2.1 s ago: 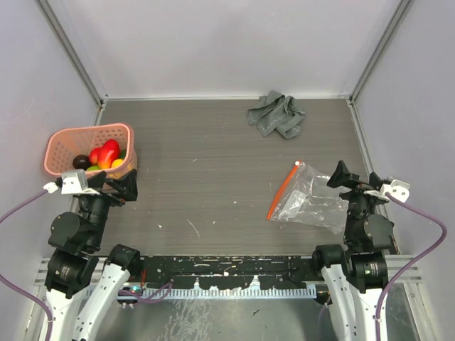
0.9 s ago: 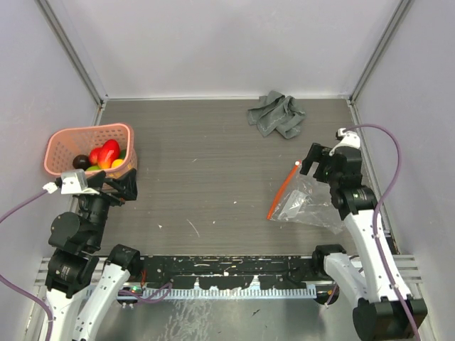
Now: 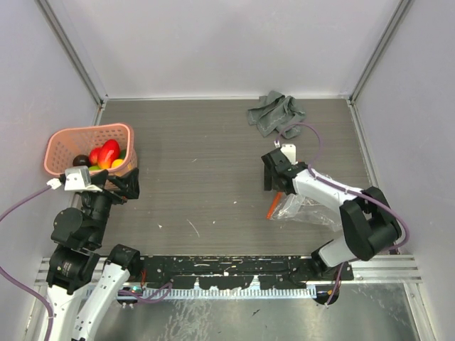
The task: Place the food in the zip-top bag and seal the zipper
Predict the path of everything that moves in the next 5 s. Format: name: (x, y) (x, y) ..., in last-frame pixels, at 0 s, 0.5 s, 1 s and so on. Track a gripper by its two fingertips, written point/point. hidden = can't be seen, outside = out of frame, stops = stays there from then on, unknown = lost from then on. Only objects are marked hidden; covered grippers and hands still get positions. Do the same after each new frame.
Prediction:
clear zip-top bag with orange zipper: (312, 198) (310, 194) (311, 192) (307, 188) (280, 182) (257, 176) (248, 177) (243, 178) (240, 178) (238, 179) (234, 178)
robot's left gripper: (108, 169)/(136, 166) (110, 169)/(138, 167) (123, 165)/(150, 165) (138, 166)/(163, 167) (159, 174)/(180, 171) (187, 179)/(205, 174) (201, 177)/(217, 172) (203, 175)/(211, 172) (204, 176)/(212, 173) (211, 178)/(211, 178) (208, 178)/(208, 177)
robot's right gripper: (273, 186)/(296, 186) (275, 186)/(293, 187) (279, 186)/(283, 186) (275, 184)/(276, 184) (254, 179)/(254, 179) (235, 177)/(236, 177) (226, 181)/(226, 181) (220, 184)/(221, 183) (216, 185)/(217, 185) (220, 184)/(220, 184) (218, 185)/(225, 181)

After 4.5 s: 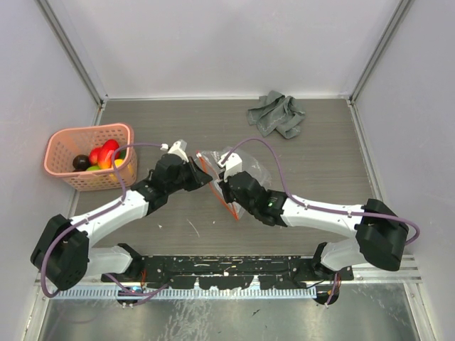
clear zip-top bag with orange zipper: (238, 179) (234, 178) (230, 178) (228, 174) (226, 167) (231, 157) (237, 145) stops
robot's left gripper: (211, 178)/(211, 178) (208, 178)/(208, 178) (205, 180)/(206, 180) (199, 181)/(200, 181) (196, 177)/(198, 177) (194, 170)/(210, 166) (164, 158)/(190, 152) (110, 151)/(138, 141) (95, 149)/(119, 138) (96, 153)/(117, 144) (99, 151)/(118, 143)
robot's right gripper: (220, 184)/(220, 184) (218, 185)/(225, 181) (216, 185)/(225, 181) (231, 169)/(232, 169) (241, 156)/(242, 155) (242, 153)/(242, 152) (243, 144)/(243, 143) stops

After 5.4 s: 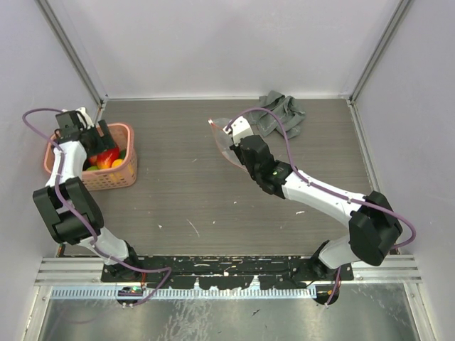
robot's left gripper: (95, 154)/(115, 145) (100, 159)/(120, 150) (98, 158)/(116, 150) (93, 153)/(110, 142) (94, 151)/(109, 140) (99, 157)/(113, 146) (100, 160)/(114, 150) (101, 164)/(119, 155) (102, 165)/(118, 157) (100, 163)/(116, 154) (99, 154)/(116, 145)

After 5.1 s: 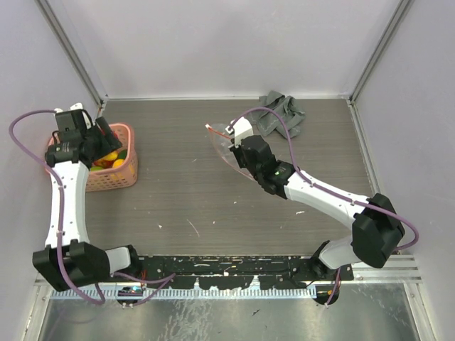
clear zip-top bag with orange zipper: (235, 149) (230, 151) (222, 157) (223, 161) (225, 164) (226, 168) (220, 173) (215, 176) (213, 176) (211, 172) (214, 155)
red-yellow mango: (109, 146) (147, 147) (188, 160) (195, 165) (198, 169) (201, 173) (205, 177) (208, 179) (208, 179) (207, 175) (205, 160)
robot's left gripper: (103, 153)/(119, 144) (141, 154)/(157, 149) (182, 165)/(196, 164) (193, 176)/(207, 175) (196, 180)/(209, 175) (194, 180)/(208, 173) (189, 179)/(205, 171) (184, 180)/(203, 171) (182, 181)/(197, 174) (188, 177)/(189, 177) (190, 147)/(191, 147)
robot's right gripper: (238, 148)/(239, 147) (234, 149)/(235, 149) (227, 157)/(227, 156) (222, 156)/(223, 155) (218, 163)/(218, 163) (211, 168)/(212, 168) (208, 171)/(208, 171) (206, 173)/(206, 173) (206, 173)/(207, 173) (210, 167)/(211, 167) (230, 144)/(231, 144)

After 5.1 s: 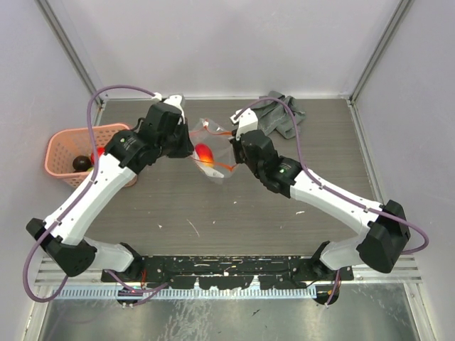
clear zip-top bag with orange zipper: (215, 150) (226, 150) (232, 152) (239, 149) (238, 151) stops
red-yellow mango: (204, 156) (221, 158) (230, 159) (244, 155) (241, 157) stops
robot's left gripper: (193, 148)/(193, 148) (203, 154)/(204, 154) (207, 157)/(209, 157) (204, 158)/(217, 157) (145, 150)/(168, 142) (98, 162)/(122, 146) (97, 170)/(118, 154) (108, 178)/(127, 163) (115, 177)/(131, 163) (108, 168)/(125, 154) (110, 179)/(127, 166)
robot's right gripper: (235, 142)/(236, 142) (244, 138)/(245, 138) (250, 140)/(251, 140) (247, 140)/(248, 140) (246, 143)/(247, 143) stops

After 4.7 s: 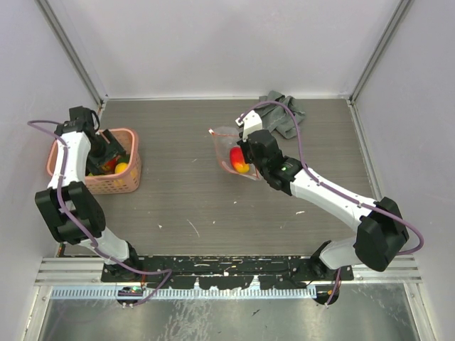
yellow lemon: (123, 171) (123, 175) (123, 178) (124, 178) (120, 173) (114, 165) (111, 164) (114, 169) (115, 169) (113, 165) (111, 158)
robot's left gripper: (107, 173)/(125, 159) (114, 183)/(131, 170) (118, 188)/(136, 174) (121, 189)/(135, 178) (117, 179)/(126, 172) (106, 168)/(117, 161) (104, 164)/(118, 157) (104, 173)/(124, 161) (107, 173)/(123, 164) (103, 167)/(119, 156) (105, 154)/(121, 142)

